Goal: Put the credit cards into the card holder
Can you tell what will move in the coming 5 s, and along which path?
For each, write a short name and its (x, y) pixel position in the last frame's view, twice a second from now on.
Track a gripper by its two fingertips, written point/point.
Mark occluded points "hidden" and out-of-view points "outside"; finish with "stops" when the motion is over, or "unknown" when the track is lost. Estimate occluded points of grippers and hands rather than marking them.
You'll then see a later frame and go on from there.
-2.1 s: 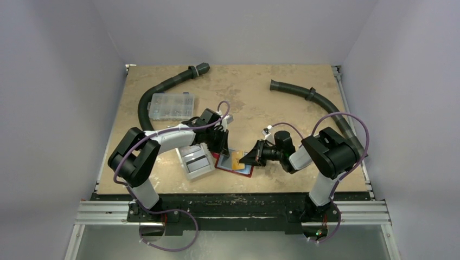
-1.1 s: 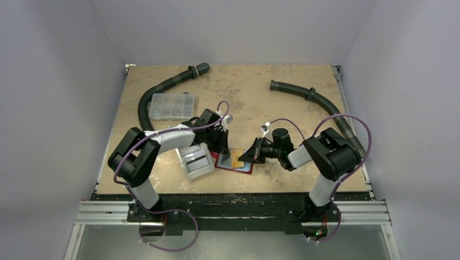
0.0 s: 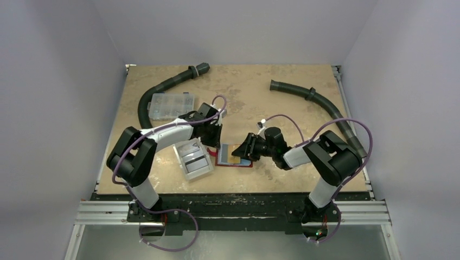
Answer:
red card holder: (234, 155) (238, 154) (239, 154) (243, 157) (247, 160) stops
gold credit card: (234, 154) (236, 154) (235, 154) (238, 157) (241, 160) (242, 160) (243, 160) (243, 160) (243, 160) (243, 160) hidden
robot's left gripper: (218, 147)/(219, 147) (221, 149)/(221, 149) (223, 150)/(223, 150) (227, 151)/(228, 151) (230, 154)/(230, 155) (228, 154)/(230, 155) (214, 131)/(228, 138) (182, 136)/(195, 145) (187, 136)/(197, 145) (179, 126)/(195, 132) (186, 131)/(197, 135)
robot's right gripper: (233, 153)/(238, 155) (234, 154)/(241, 154) (228, 155)/(238, 154) (227, 155)/(241, 157) (228, 160)/(245, 159) (233, 160)/(249, 158) (232, 157)/(248, 153) (233, 158)/(248, 152) (232, 153)/(248, 146) (206, 157)/(219, 147) (210, 152)/(212, 150)

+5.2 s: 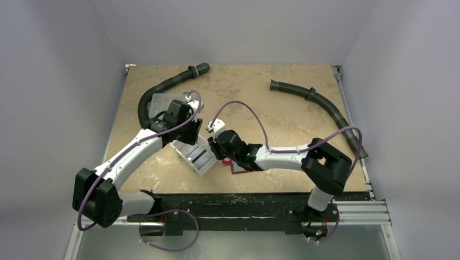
silver card with black stripe: (201, 158) (205, 154) (206, 153) (202, 151) (201, 150) (200, 149) (199, 149) (198, 139) (215, 134) (241, 149) (245, 158)
robot's left gripper: (188, 136)/(197, 139) (189, 140)/(200, 146) (189, 142)/(199, 148) (185, 141)/(190, 143) (180, 138)/(184, 140) (181, 139)/(183, 140) (183, 138)/(184, 139) (189, 133)/(189, 134) (215, 122)/(216, 123) (243, 148)/(244, 148) (243, 151)/(244, 151)
robot's right gripper: (212, 148)/(215, 145) (217, 136)/(230, 129) (230, 133)/(244, 128) (229, 133)/(243, 128) (229, 133)/(242, 128) (228, 133)/(240, 129) (228, 133)/(240, 129) (228, 133)/(241, 129) (241, 132)/(251, 129) (254, 150)/(256, 150) (260, 153)/(260, 153)

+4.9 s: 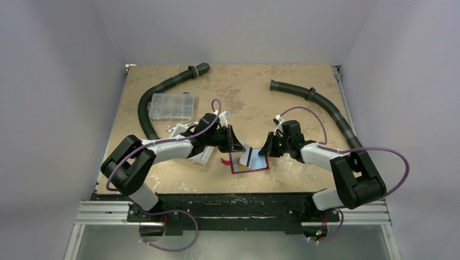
silver card with black stripe: (245, 157) (244, 162) (246, 160) (247, 159) (248, 159) (249, 160) (250, 162) (253, 162) (257, 162) stops
robot's left gripper: (244, 150)/(245, 149) (242, 156)/(243, 156) (243, 156)/(243, 156) (245, 153)/(246, 152) (247, 153)/(247, 153) (247, 155)/(248, 155) (248, 156)/(248, 156) (249, 157)/(250, 157) (254, 156)/(255, 156) (248, 155)/(257, 155) (257, 159)/(265, 159)
robot's right gripper: (259, 153)/(260, 153) (260, 153)/(260, 153) (260, 153)/(260, 153) (260, 153)/(260, 153) (260, 153)/(260, 153) (259, 153)/(262, 153) (261, 154)/(264, 154) (258, 159)/(259, 159) (263, 156)/(267, 157) (265, 157)/(270, 159) (266, 158)/(271, 160)

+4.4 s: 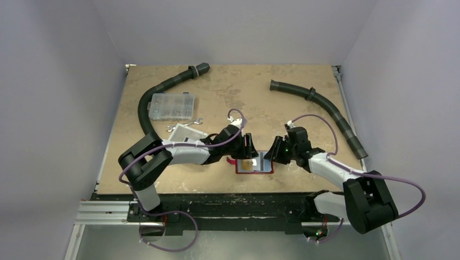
robot's left gripper: (248, 154)/(257, 155) (254, 158)/(263, 158) (260, 161)/(267, 160) (255, 160)/(260, 161) (256, 162)/(257, 162) (255, 161)/(259, 162) (257, 160)/(264, 160) (257, 161)/(264, 162) (260, 162)/(263, 162) (254, 160)/(261, 162) (257, 162)/(264, 163)

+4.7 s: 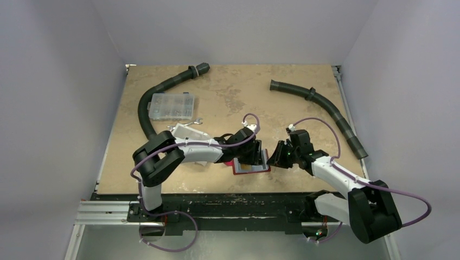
robot's left gripper: (254, 162)/(262, 163) (257, 162)/(264, 163) (257, 163)/(264, 163) (257, 163)/(263, 164) (255, 163)/(262, 164) (249, 159)/(257, 160) (234, 140)/(243, 140) (221, 138)/(232, 138) (189, 139)/(204, 136) (194, 147)/(207, 148) (205, 148)/(214, 148)
robot's right gripper: (267, 162)/(270, 163) (267, 161)/(271, 162) (267, 161)/(272, 163) (267, 162)/(270, 164) (263, 161)/(267, 162) (260, 160)/(264, 161) (251, 163)/(258, 163) (244, 160)/(253, 160) (244, 161)/(255, 159) (243, 159)/(253, 156) (241, 158)/(251, 155)

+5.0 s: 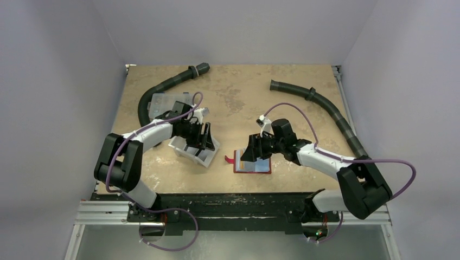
silver card with black stripe: (202, 152) (203, 152) (204, 152) (204, 152) (204, 152) (204, 153) (204, 154) (204, 154) (205, 153) (204, 146) (201, 142)
robot's left gripper: (205, 148)/(214, 149) (198, 146)/(209, 148) (205, 149)/(214, 149) (210, 147)/(217, 147) (210, 149)/(217, 149) (211, 151)/(219, 151) (214, 151)/(220, 151) (214, 152)/(216, 152) (211, 150)/(212, 150) (203, 145)/(204, 145) (197, 140)/(198, 141)
robot's right gripper: (241, 158)/(250, 155) (226, 156)/(235, 156) (218, 153)/(221, 155) (216, 152)/(219, 153) (216, 151)/(219, 152) (215, 149)/(218, 150) (216, 150)/(218, 150) (216, 150)/(218, 150) (216, 150)/(217, 150) (212, 147)/(218, 148) (206, 142)/(219, 141)

